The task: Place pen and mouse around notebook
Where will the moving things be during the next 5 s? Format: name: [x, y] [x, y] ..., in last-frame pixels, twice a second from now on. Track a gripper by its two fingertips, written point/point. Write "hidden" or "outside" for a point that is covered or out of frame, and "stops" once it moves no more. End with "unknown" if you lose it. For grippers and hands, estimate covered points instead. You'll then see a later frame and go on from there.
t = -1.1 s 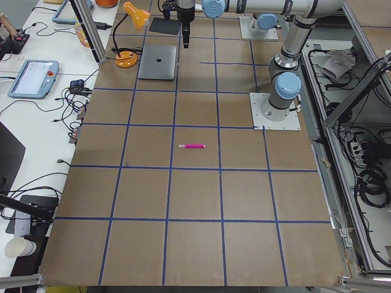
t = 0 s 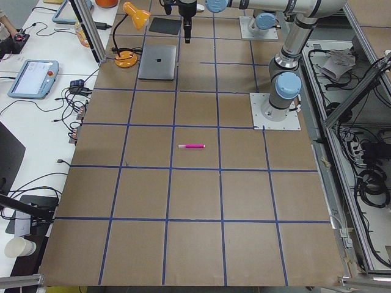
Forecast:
pink pen: [192, 146] [192, 146] [192, 146] [192, 146] [192, 146] [192, 146] [192, 146] [192, 145] [191, 141] [191, 134] [189, 115]
right gripper: [188, 43]/[188, 40] [188, 44]/[188, 40] [188, 45]/[188, 42] [189, 61]/[189, 57] [188, 94]/[188, 88] [189, 122]/[189, 116] [192, 146]/[192, 140] [192, 149]/[192, 144] [191, 143]/[191, 139] [191, 137]/[191, 133] [190, 117]/[189, 113]

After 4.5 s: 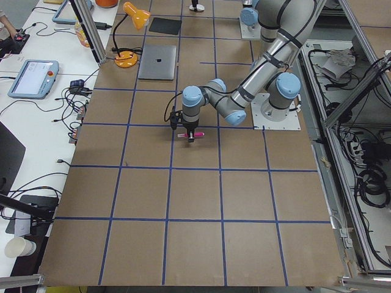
pink pen: [191, 135] [189, 115] [188, 96] [187, 77] [186, 59] [188, 60] [190, 61] stops
white computer mouse: [197, 7] [191, 5] [185, 3] [177, 4] [162, 13] [161, 18] [160, 21] stops
right gripper: [191, 138]/[191, 134] [190, 118]/[189, 114] [189, 97]/[187, 95] [189, 78]/[185, 76] [188, 60]/[185, 59] [190, 60]/[186, 59] [192, 61]/[188, 60] [192, 60]/[188, 59] [189, 53]/[187, 52] [186, 47]/[185, 44] [185, 43]/[185, 40]
left gripper: [195, 10]/[195, 5] [189, 8]/[189, 3] [184, 6]/[184, 1] [175, 7]/[175, 2] [161, 16]/[161, 11] [159, 20]/[159, 14] [159, 23]/[159, 17] [159, 25]/[159, 20] outside outside outside

